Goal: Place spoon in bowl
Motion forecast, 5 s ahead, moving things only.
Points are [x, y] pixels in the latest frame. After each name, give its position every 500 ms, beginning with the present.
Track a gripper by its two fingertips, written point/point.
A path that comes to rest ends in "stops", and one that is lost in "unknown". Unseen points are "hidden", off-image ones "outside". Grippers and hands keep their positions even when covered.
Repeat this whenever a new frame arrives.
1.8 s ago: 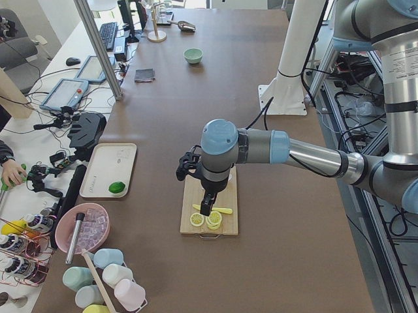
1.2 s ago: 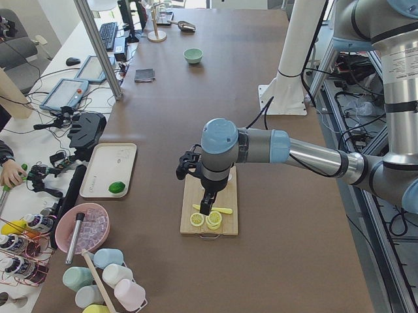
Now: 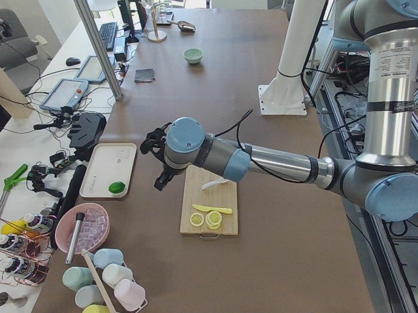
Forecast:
green bowl: [193, 56] [193, 56] [193, 56] [193, 58] [193, 65] [193, 72] [198, 85] [204, 96] stops
robot's left gripper: [163, 184]/[179, 165] [169, 172]/[184, 154] [172, 169]/[187, 153] [172, 169]/[187, 152] [172, 168]/[187, 152] [172, 168]/[187, 151] [173, 166]/[188, 150] [175, 165]/[189, 148] [177, 165]/[189, 148] [191, 173]/[193, 154] [206, 187]/[203, 169]
robot's right gripper: [208, 7]/[208, 2] [199, 30]/[201, 25] [195, 49]/[198, 45] [196, 54]/[198, 52] [195, 57]/[195, 57] [195, 65]/[195, 65] [207, 83]/[208, 83] [208, 92]/[210, 91] [201, 82]/[209, 76] [196, 55]/[201, 49] [194, 31]/[196, 25]

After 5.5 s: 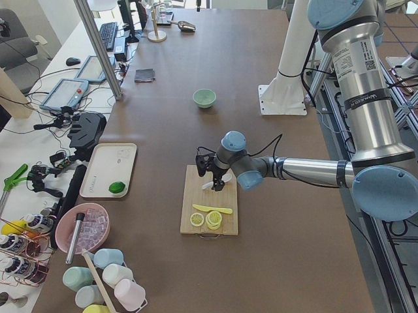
white spoon: [218, 181] [218, 181] [218, 181] [214, 168] [205, 146] [200, 120] [201, 96] [201, 99] [198, 100] [198, 100] hidden
robot's left gripper: [213, 189]/[209, 172] [215, 188]/[212, 175] [214, 188]/[212, 181] [213, 184]/[212, 181] [204, 162]/[203, 159] [196, 119]/[196, 116] [198, 97]/[197, 94] [199, 97]/[197, 92] [204, 101]/[201, 87] [205, 108]/[205, 96] [195, 124]/[201, 114]
robot's right gripper: [200, 13]/[199, 7] [205, 7]/[203, 1] [206, 6]/[204, 1] [206, 6]/[205, 1] [207, 6]/[206, 1] [210, 5]/[209, 0] [210, 5]/outside [210, 5]/outside [211, 5]/[211, 0] [215, 7]/[215, 2] [218, 8]/[218, 3]

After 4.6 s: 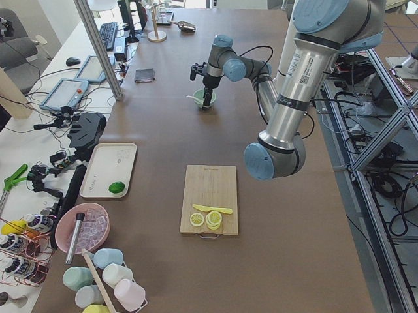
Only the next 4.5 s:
robot's left gripper: [204, 111]/[205, 100] [190, 136]/[197, 125] [183, 190]/[194, 173] [198, 218]/[207, 198] [192, 214]/[202, 194] [183, 208]/[196, 189] [186, 214]/[196, 193] [189, 218]/[196, 196] [189, 219]/[197, 197] [192, 221]/[199, 199]

